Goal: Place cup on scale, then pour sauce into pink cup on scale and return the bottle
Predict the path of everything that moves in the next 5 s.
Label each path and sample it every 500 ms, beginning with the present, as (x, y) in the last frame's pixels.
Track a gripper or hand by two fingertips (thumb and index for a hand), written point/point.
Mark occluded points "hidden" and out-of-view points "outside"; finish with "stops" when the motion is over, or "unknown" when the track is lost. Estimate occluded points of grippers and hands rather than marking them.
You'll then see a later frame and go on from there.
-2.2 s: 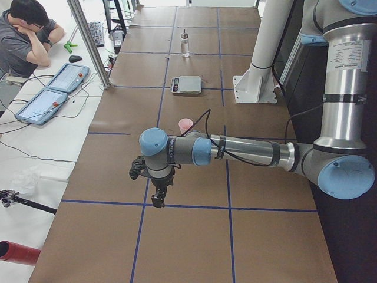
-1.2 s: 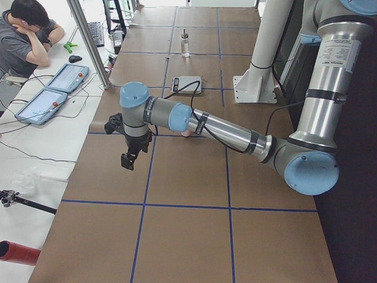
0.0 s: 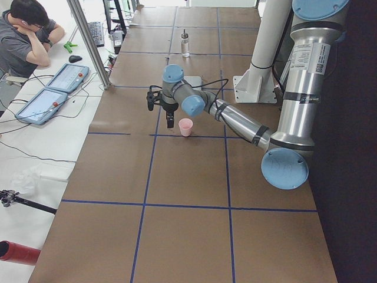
pink cup: (186, 127) (186, 127) (186, 127) (186, 127) (186, 127) (186, 126) (186, 118) (186, 101) (187, 84) (188, 75) (189, 76)
robot's left gripper: (165, 126)/(165, 111) (182, 133)/(179, 119) (187, 136)/(184, 122) (187, 136)/(184, 124) (187, 136)/(185, 125) (188, 134)/(187, 129) (188, 126)/(188, 125) (184, 96)/(184, 95) (189, 78)/(189, 78) (192, 78)/(192, 77) (194, 79)/(194, 79)

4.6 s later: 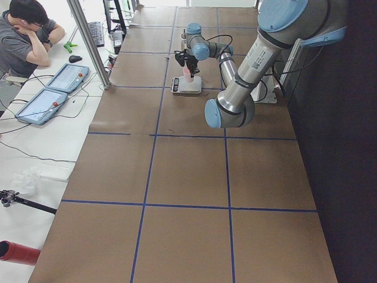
green-handled tool: (70, 45) (70, 45) (70, 45) (70, 45) (70, 45) (70, 45) (66, 40) (62, 34) (61, 31) (64, 31) (67, 31)
hand on the left: (19, 28)/(13, 25) (19, 28)/(13, 25) (19, 28)/(14, 25) (22, 27)/(19, 23) (35, 30)/(35, 28) (62, 42)/(68, 41) (66, 40)/(73, 42) (62, 33)/(68, 38) (60, 30)/(65, 35) (62, 31)/(67, 34) (65, 32)/(70, 33)
robot's left gripper: (193, 78)/(193, 78) (194, 79)/(194, 79) (194, 80)/(193, 78) (197, 76)/(192, 66) (189, 67)/(184, 56) (169, 64)/(166, 51) (153, 77)/(154, 64) (143, 100)/(149, 88) (144, 126)/(154, 114) (147, 141)/(158, 129) (147, 143)/(158, 130)
robot's right gripper: (187, 2)/outside (187, 2)/outside (187, 2)/outside (185, 0)/outside outside (192, 10)/(194, 6) (195, 21)/(197, 17) (198, 33)/(199, 28) (196, 40)/(196, 34) (192, 45)/(192, 38) (191, 49)/(191, 42)

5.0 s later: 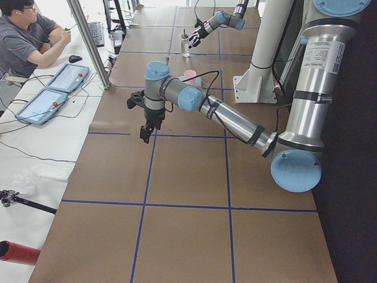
clear glass sauce bottle: (185, 45) (185, 45) (185, 45) (184, 44) (184, 44) (183, 42) (180, 37) (178, 31) (179, 32) (182, 39) (184, 45)
green-handled tool: (67, 31) (68, 32) (69, 33) (69, 34) (69, 34) (69, 35) (70, 38) (72, 41) (74, 43) (76, 44) (78, 45)
hand on the left: (65, 32)/(70, 33) (67, 34)/(72, 35) (69, 36)/(74, 38) (69, 37)/(75, 40) (69, 37)/(75, 41) (70, 38)/(76, 43) (71, 39)/(77, 44) (72, 40)/(78, 44) (73, 41)/(80, 45) (75, 43)/(82, 44) (76, 45)/(83, 44)
robot's left gripper: (147, 143)/(158, 130) (147, 143)/(158, 131) (147, 143)/(158, 130) (147, 142)/(158, 130) (147, 141)/(158, 129) (147, 140)/(158, 128) (147, 141)/(158, 129) (142, 152)/(155, 139) (136, 176)/(151, 161) (138, 190)/(152, 174) (140, 193)/(154, 176)
robot's right gripper: (191, 49)/(191, 42) (190, 52)/(190, 45) (189, 53)/(189, 46) (187, 52)/(187, 45) (186, 53)/(186, 46) (183, 51)/(183, 45) (181, 44)/(180, 38) (178, 39)/(176, 32) (177, 38)/(174, 30) (178, 41)/(175, 33) (183, 53)/(181, 44)

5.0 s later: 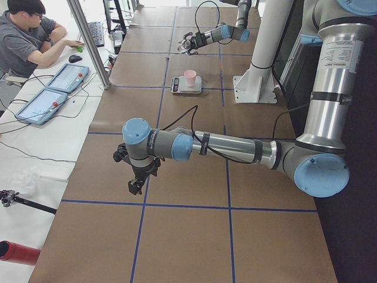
hand on the left: (77, 45)/(84, 44) (46, 35)/(48, 33) (24, 28)/(22, 25) (22, 28)/(18, 25) stops

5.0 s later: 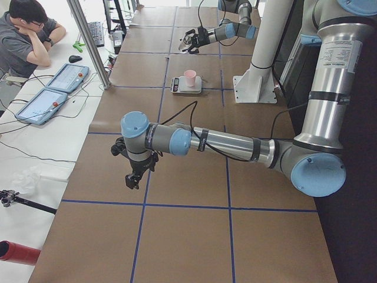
clear glass sauce bottle: (186, 42) (183, 40) (180, 37) (177, 35) (179, 38) (180, 40) (181, 41) (182, 42) (182, 42) stops
robot's left gripper: (137, 187)/(152, 172) (137, 186)/(152, 170) (136, 183)/(151, 168) (136, 182)/(151, 167) stops
robot's right gripper: (184, 52)/(182, 43) (179, 47)/(178, 40) (174, 43)/(176, 37) (176, 42)/(179, 37) (178, 45)/(180, 40) (180, 47)/(182, 42) (180, 48)/(183, 43) (181, 48)/(183, 44) (181, 49)/(184, 44) (182, 50)/(185, 43) (184, 50)/(187, 44)

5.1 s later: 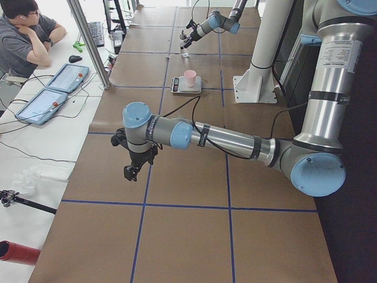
robot's left gripper: (135, 179)/(150, 165) (135, 179)/(150, 164) (135, 179)/(150, 164) (134, 179)/(150, 164) (134, 178)/(150, 163) (134, 178)/(150, 164) (135, 179)/(150, 164) (135, 181)/(151, 166) (144, 200)/(158, 183) (153, 217)/(165, 197) (152, 219)/(164, 199)
robot's right gripper: (185, 50)/(188, 44) (189, 49)/(191, 42) (193, 47)/(195, 40) (200, 47)/(202, 39) (203, 39)/(203, 31) (197, 26)/(195, 19) (190, 13)/(187, 8) (188, 8)/(186, 4) (189, 9)/(188, 5) stops

